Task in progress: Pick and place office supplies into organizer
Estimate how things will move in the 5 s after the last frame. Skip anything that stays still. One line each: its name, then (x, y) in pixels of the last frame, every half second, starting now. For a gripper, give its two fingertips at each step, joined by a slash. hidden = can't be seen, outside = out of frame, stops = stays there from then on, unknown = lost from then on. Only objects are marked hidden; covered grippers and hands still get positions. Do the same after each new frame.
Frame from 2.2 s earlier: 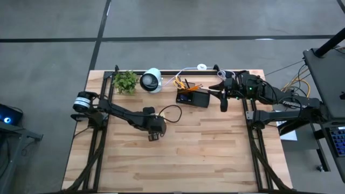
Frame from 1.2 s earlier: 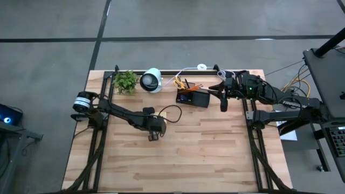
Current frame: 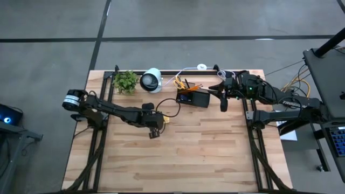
yellow sticky note pad: (163, 118) (163, 119) (163, 121) (163, 123) (163, 124) (163, 124) hidden hidden (165, 123) (173, 117) (180, 106)
robot's left gripper: (160, 121)/(160, 121) (159, 121)/(159, 121) (160, 123)/(160, 123) (161, 122)/(162, 127) (164, 122)/(165, 129) (163, 121)/(165, 128) (164, 126)/(164, 126) (164, 124)/(164, 124) (165, 122)/(165, 122) (173, 114)/(173, 114) (181, 104)/(181, 104)
robot's right gripper: (207, 91)/(208, 89) (207, 91)/(208, 89) (207, 91)/(208, 89) (207, 91)/(208, 89) (207, 91)/(208, 89) (207, 91)/(208, 89) (207, 91)/(208, 89) (207, 91)/(208, 89) (207, 90)/(208, 89) (208, 89)/(209, 87) (212, 84)/(213, 83)

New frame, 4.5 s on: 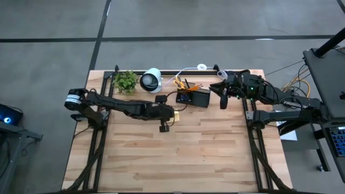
yellow sticky note pad: (173, 116) (181, 106) (182, 103) (182, 103) (182, 103) (181, 107) (180, 114) stops
robot's left gripper: (173, 114)/(173, 114) (181, 103)/(181, 103) (181, 101)/(181, 101) (181, 101)/(181, 101) (182, 100)/(182, 100) (181, 98)/(181, 98) (181, 95)/(181, 95) (180, 111)/(180, 113) (179, 114)/(181, 123) stops
robot's right gripper: (208, 88)/(209, 87) (212, 85)/(213, 83) (201, 100)/(201, 94) (193, 107)/(193, 97) (185, 107)/(183, 98) (190, 102)/(189, 93) (192, 109)/(191, 100) (193, 109)/(192, 100) stops

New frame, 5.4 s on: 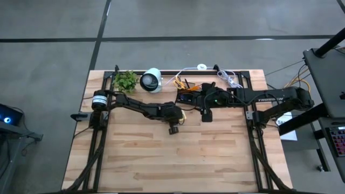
yellow sticky note pad: (180, 116) (183, 117) (184, 118) (185, 118) (185, 118) (184, 118) (184, 118) (184, 118) (189, 114) (193, 111) (197, 104)
robot's left gripper: (180, 119)/(180, 120) (180, 118)/(180, 118) (184, 116)/(184, 116) (184, 115)/(184, 115) (184, 115)/(184, 115) (181, 113)/(181, 113) (180, 112)/(180, 112) (180, 112)/(180, 112) stops
robot's right gripper: (193, 108)/(194, 99) (194, 107)/(194, 99) (200, 101)/(201, 92) (199, 113)/(201, 103) (196, 123)/(195, 112) (189, 127)/(188, 118) (186, 125)/(185, 117) (186, 122)/(186, 116) (188, 119)/(188, 119) (192, 116)/(192, 116) (200, 106)/(200, 106)

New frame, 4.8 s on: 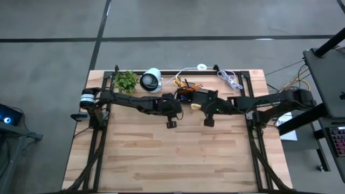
yellow sticky note pad: (197, 107) (198, 100) (199, 95) (200, 95) (200, 97) stops
robot's left gripper: (179, 111)/(179, 111) (177, 107)/(177, 107) (174, 104)/(174, 104) (172, 105)/(172, 105) (171, 105)/(171, 105) (171, 105)/(171, 105) (173, 95)/(173, 95) (148, 93)/(148, 93) (139, 99)/(139, 99) (138, 107)/(138, 107) (134, 109)/(134, 109)
robot's right gripper: (198, 110)/(198, 110) (201, 102)/(201, 102) (201, 96)/(201, 96) (201, 98)/(201, 97) (201, 99)/(202, 94) (202, 100)/(203, 94) (202, 97)/(204, 91) (223, 95)/(223, 93) (226, 102)/(226, 102) (221, 104)/(221, 104) (220, 106)/(220, 106)

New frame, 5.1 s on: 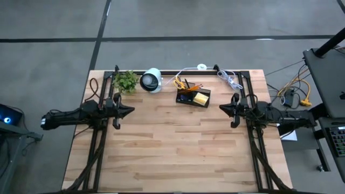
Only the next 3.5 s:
robot's left gripper: (134, 109)/(134, 109) (135, 110)/(135, 110) (135, 113)/(135, 113) (136, 113)/(136, 113) (137, 114)/(137, 114) stops

